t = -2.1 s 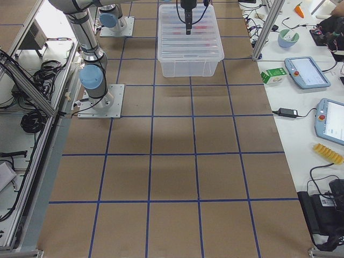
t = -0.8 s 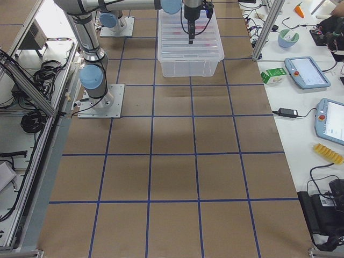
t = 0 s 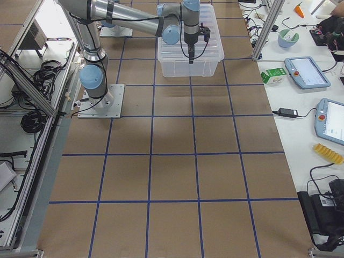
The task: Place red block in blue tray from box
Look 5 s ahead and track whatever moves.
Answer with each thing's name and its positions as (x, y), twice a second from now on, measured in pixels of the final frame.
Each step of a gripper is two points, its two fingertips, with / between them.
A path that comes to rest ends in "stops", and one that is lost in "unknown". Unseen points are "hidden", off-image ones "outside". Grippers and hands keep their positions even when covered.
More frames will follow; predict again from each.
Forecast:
clear plastic box lid: (190, 31) (190, 34) (191, 38) (191, 42) (191, 46) (191, 50) stops
robot's left gripper: outside outside outside outside outside outside/(187, 3) (182, 11)/(187, 17) (180, 17)/(185, 23) (178, 21)/(183, 27) (176, 25)/(181, 32) (176, 28)/(180, 35)
robot's right gripper: (190, 53)/(191, 63) (191, 56)/(191, 66) (193, 65)/(193, 75) (194, 76)/(193, 85) (194, 80)/(193, 90) (194, 83)/(193, 92) (194, 74)/(192, 84) (191, 37)/(189, 49) (188, 26)/(186, 37) stops

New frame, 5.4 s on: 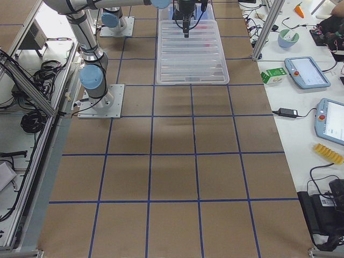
clear plastic box lid: (191, 51) (191, 51) (191, 51) (191, 51) (191, 51) (191, 51) (191, 51) (191, 49) (191, 45) (191, 41) (191, 35)
robot's left gripper: (175, 29)/(180, 36) (175, 31)/(179, 37) (179, 31)/(181, 33) (183, 18)/(185, 20) (186, 3)/(186, 6) outside (183, 1)/(183, 3) (184, 7)/(184, 9) (183, 9)/(183, 11) (184, 7)/(184, 12) outside/(185, 2)
robot's right gripper: (188, 26)/(187, 37) (188, 26)/(187, 37) (188, 26)/(187, 37) (189, 27)/(187, 38) (192, 37)/(192, 48) (191, 64)/(191, 78) (189, 85)/(189, 98) (188, 90)/(189, 103) (188, 86)/(188, 99) (189, 77)/(189, 89) (189, 67)/(189, 78)

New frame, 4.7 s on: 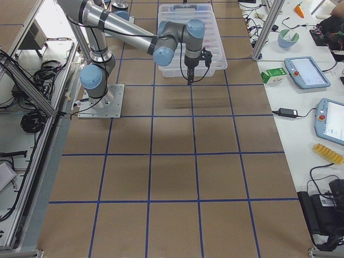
clear plastic box lid: (191, 39) (190, 32) stops
robot's left gripper: (185, 3)/(185, 8) outside outside outside outside outside stops
robot's right gripper: (189, 72)/(189, 84) (189, 63)/(189, 74) (194, 55)/(194, 66) (190, 26)/(189, 37) (187, 24)/(187, 35) (191, 24)/(191, 34) stops

